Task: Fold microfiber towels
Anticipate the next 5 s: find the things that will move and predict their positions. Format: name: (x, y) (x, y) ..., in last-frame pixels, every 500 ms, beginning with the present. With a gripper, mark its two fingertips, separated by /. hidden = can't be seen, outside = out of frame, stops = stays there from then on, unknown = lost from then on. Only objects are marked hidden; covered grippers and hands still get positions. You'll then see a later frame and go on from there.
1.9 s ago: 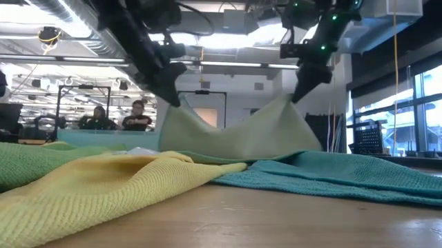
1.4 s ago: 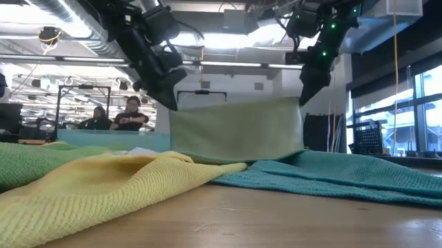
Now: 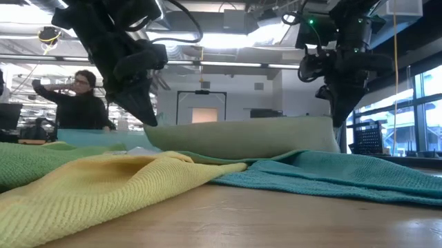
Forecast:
pale green towel: (243, 140) (243, 146) (224, 152) (224, 155) stops
robot's left gripper: (155, 126)/(155, 126) (156, 126)/(157, 125) (146, 131)/(148, 130) (139, 96)/(140, 95) (171, 99)/(173, 96) (177, 118)/(178, 112) (179, 145)/(178, 139) (171, 153)/(170, 148) (168, 160)/(167, 156) (173, 149)/(173, 148) (174, 150)/(174, 148)
robot's right gripper: (336, 127)/(336, 128) (338, 126)/(336, 127) (343, 124)/(336, 129) (324, 124)/(326, 129) (314, 124)/(318, 132) (297, 110)/(302, 120) (296, 109)/(301, 119) (293, 106)/(296, 116) (292, 103)/(295, 115) (292, 102)/(295, 114) (300, 111)/(303, 123)

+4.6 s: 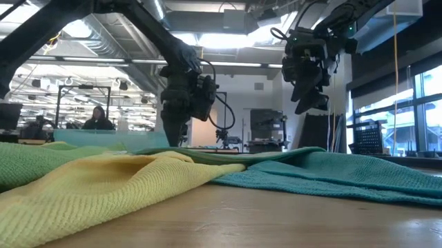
pale green towel: (224, 156) (224, 156) (225, 155) (226, 154) (227, 154) (227, 154) (227, 154) (227, 154) (228, 154) (234, 154) (241, 151)
yellow towel: (100, 193) (100, 193) (109, 195) (117, 196) (121, 197) stops
robot's left gripper: (174, 149)/(174, 148) (173, 147)/(173, 145) (195, 116)/(195, 113) (189, 103)/(190, 101) (197, 107)/(197, 105) (198, 115)/(199, 111) (194, 100)/(195, 94) (197, 61)/(198, 56) (194, 53)/(195, 48) stops
robot's right gripper: (292, 101)/(295, 113) (304, 122)/(308, 133) (297, 169)/(305, 172) (264, 155)/(268, 152) (260, 120)/(264, 127) (282, 121)/(287, 124) (277, 141)/(278, 145) (285, 148)/(285, 153) (290, 158)/(289, 162) (292, 156)/(292, 158) (284, 137)/(284, 137)

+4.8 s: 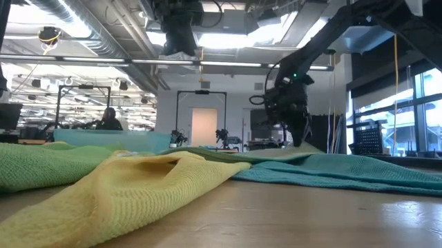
pale green towel: (238, 154) (245, 148) (242, 146) (218, 144) (209, 144) (204, 144) (203, 146) (202, 146) (203, 146) (203, 146) (206, 141)
robot's left gripper: (193, 54)/(194, 48) (193, 53)/(194, 47) (193, 55)/(195, 50) (182, 52)/(182, 47) (175, 45)/(175, 40) (173, 46)/(173, 41) (172, 47)/(173, 41) (177, 47)/(174, 43) (180, 52)/(178, 48) (168, 86)/(165, 83) (174, 87)/(171, 85)
robot's right gripper: (296, 147)/(296, 147) (266, 125)/(266, 125) (238, 120)/(239, 121) (196, 110)/(197, 111) (177, 127)/(178, 128) (169, 117)/(171, 120) (195, 111)/(205, 126) (216, 131)/(219, 137) (216, 147)/(221, 151) (214, 142)/(215, 144) (220, 126)/(220, 126)

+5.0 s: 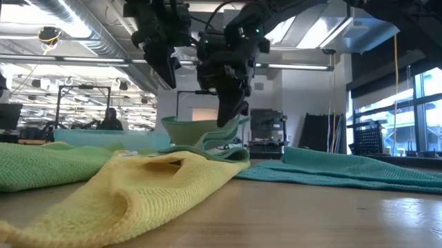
pale green towel: (206, 141) (213, 137) (214, 136) (218, 128) (222, 124) stops
robot's left gripper: (174, 87)/(171, 85) (176, 84)/(174, 81) (197, 77)/(190, 72) (204, 76)/(195, 69) (211, 87)/(204, 82) (198, 98)/(193, 95) (198, 95)/(191, 90) (170, 122)/(163, 119) (189, 92)/(183, 89) (203, 89)/(194, 86) (203, 96)/(195, 94)
robot's right gripper: (220, 126)/(220, 126) (238, 115)/(238, 115) (236, 111)/(237, 112) (234, 87)/(234, 87) (238, 86)/(238, 87) (240, 85)/(240, 85) stops

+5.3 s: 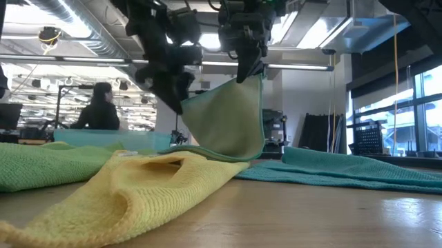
pale green towel: (222, 123) (222, 123) (222, 123) (222, 123) (221, 122) (218, 121) (213, 124) (204, 133) (195, 141) (193, 147) (195, 151)
robot's left gripper: (189, 113)/(181, 114) (188, 113)/(181, 114) (188, 111)/(182, 113) (190, 109)/(186, 109) (188, 110)/(186, 111) (185, 111)/(185, 112) (185, 112)/(185, 112) (183, 112)/(183, 112) (176, 116)/(174, 116) (170, 117)/(168, 117) (168, 119)/(165, 119)
robot's right gripper: (238, 83)/(238, 83) (238, 83)/(238, 83) (238, 83)/(238, 83) (238, 83)/(238, 83) (242, 83)/(242, 84) (229, 72)/(229, 73) (206, 75)/(206, 76) (192, 74)/(193, 77) (186, 64)/(188, 73) (204, 87)/(206, 95) (204, 111)/(208, 119)

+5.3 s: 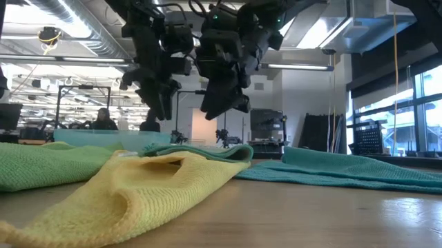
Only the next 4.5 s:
pale green towel: (196, 153) (196, 153) (196, 153) (188, 153) (180, 152) (177, 152) (175, 152) (168, 140) (153, 109) (139, 95)
yellow towel: (129, 198) (129, 198) (129, 198) (131, 198) (132, 198) (133, 198) (129, 198) (146, 195) (150, 194) (150, 194)
robot's left gripper: (169, 119)/(162, 120) (161, 87)/(159, 87) (148, 52)/(150, 48) (142, 55)/(144, 51) (139, 57)/(140, 53) (133, 60)/(134, 56) (129, 62)/(130, 58) (129, 62)/(131, 57) (135, 58)/(137, 54) (136, 27)/(140, 22)
robot's right gripper: (203, 111)/(207, 119) (224, 130)/(234, 136) (219, 140)/(240, 157) (195, 145)/(213, 163) (204, 149)/(209, 154) (195, 146)/(213, 164) (187, 156)/(199, 169) (174, 131)/(174, 132) (162, 83)/(163, 84) (152, 68)/(152, 68)

